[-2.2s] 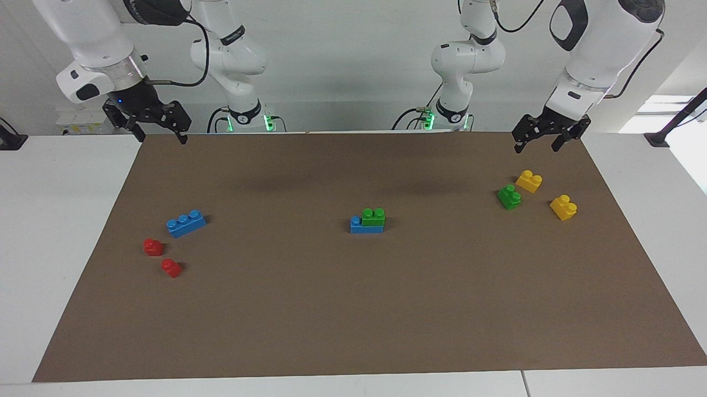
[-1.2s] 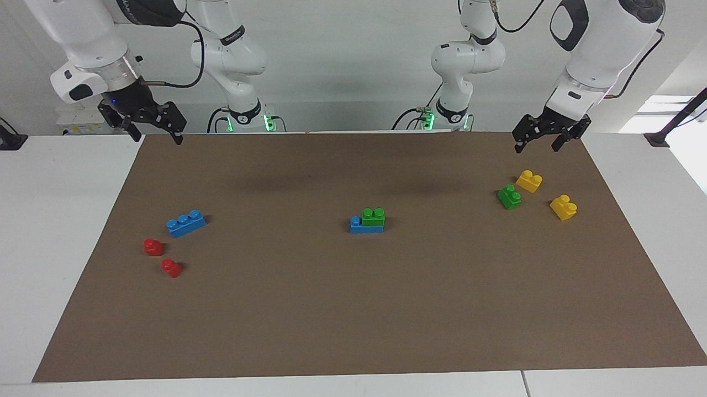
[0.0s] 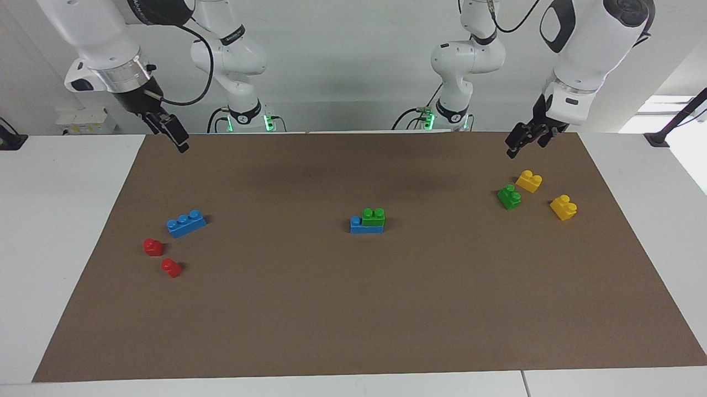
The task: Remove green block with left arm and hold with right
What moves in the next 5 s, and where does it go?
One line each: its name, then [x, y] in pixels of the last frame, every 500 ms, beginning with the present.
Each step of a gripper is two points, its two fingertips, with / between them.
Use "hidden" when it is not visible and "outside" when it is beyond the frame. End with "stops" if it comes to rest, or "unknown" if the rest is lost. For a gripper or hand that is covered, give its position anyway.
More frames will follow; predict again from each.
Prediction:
robot's left gripper: [507, 157]/[531, 143] [493, 159]/[505, 138] [476, 163]/[474, 138] [453, 168]/[446, 143] [426, 189]/[418, 163] [409, 209]/[399, 183] [397, 220]/[386, 195] [385, 230]/[376, 204] stops
robot's right gripper: [168, 131]/[188, 151] [206, 133]/[208, 158] [239, 154]/[239, 182] [286, 178]/[287, 205] [310, 184]/[313, 210] [316, 190]/[318, 216] [326, 199]/[328, 223] [341, 206]/[343, 229] [351, 208]/[354, 231] [354, 212]/[357, 235] [353, 215]/[355, 239]

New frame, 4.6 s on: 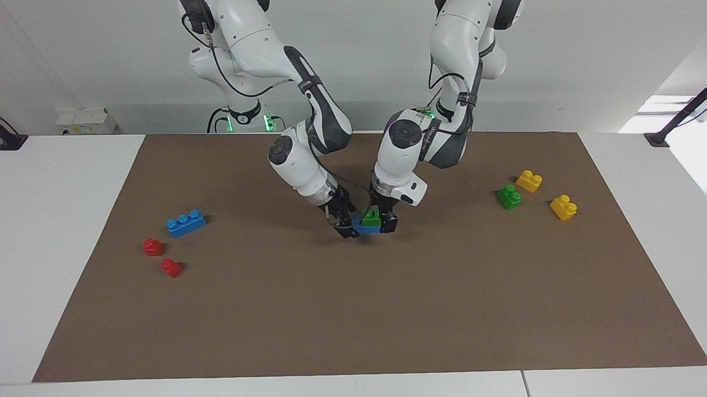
green block: [371, 218] [371, 218] [371, 218] [371, 217] [371, 215] [370, 216] [381, 205] [406, 192] [471, 193] [508, 206] [514, 221]
long blue block: [365, 225] [365, 225] [365, 225] [366, 226] [366, 225] [366, 226] [367, 226] [365, 227] [295, 239] [228, 242] [210, 246]
robot's left gripper: [383, 232]/[374, 207] [384, 232]/[374, 207] [384, 232]/[374, 207] [384, 232]/[374, 207] [384, 232]/[374, 207] [381, 228]/[376, 214] [384, 219]/[381, 209] [435, 197]/[432, 187] [493, 205]/[494, 196] [518, 216]/[521, 209] [522, 232]/[526, 225]
robot's right gripper: [354, 212]/[357, 236] [353, 216]/[355, 239] [354, 217]/[355, 239] [358, 221]/[360, 235] [358, 225]/[359, 233] [358, 225]/[359, 234] [357, 227]/[358, 235] [353, 230]/[354, 238] [283, 245]/[285, 254] [211, 243]/[211, 253] [204, 248]/[204, 257]

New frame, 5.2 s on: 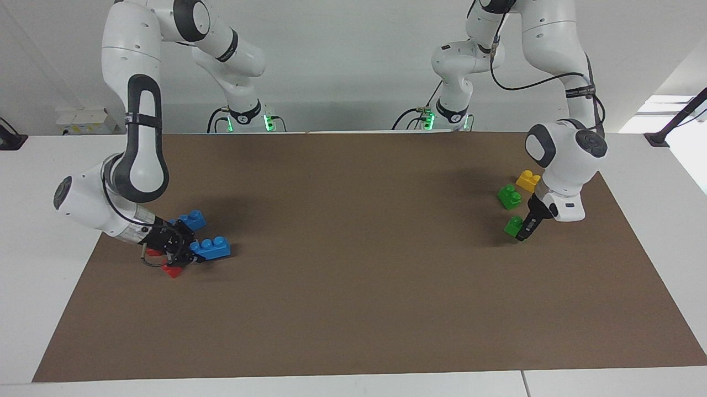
green block: [515, 227] [515, 232] [523, 234] stops
robot's left gripper: [521, 239]/[525, 232] [521, 244]/[525, 238] [528, 246]/[533, 240] [527, 247]/[533, 239] [530, 246]/[543, 228] [548, 224]/[562, 206] [551, 198]/[578, 186] [543, 164]/[577, 158] [542, 148]/[576, 143] stops
robot's right gripper: [204, 251]/[204, 261] [205, 253]/[204, 263] [204, 255]/[203, 265] [197, 249]/[195, 269] [179, 231]/[177, 253] [149, 208]/[164, 226] [141, 174]/[177, 180] [145, 155]/[187, 154] stops

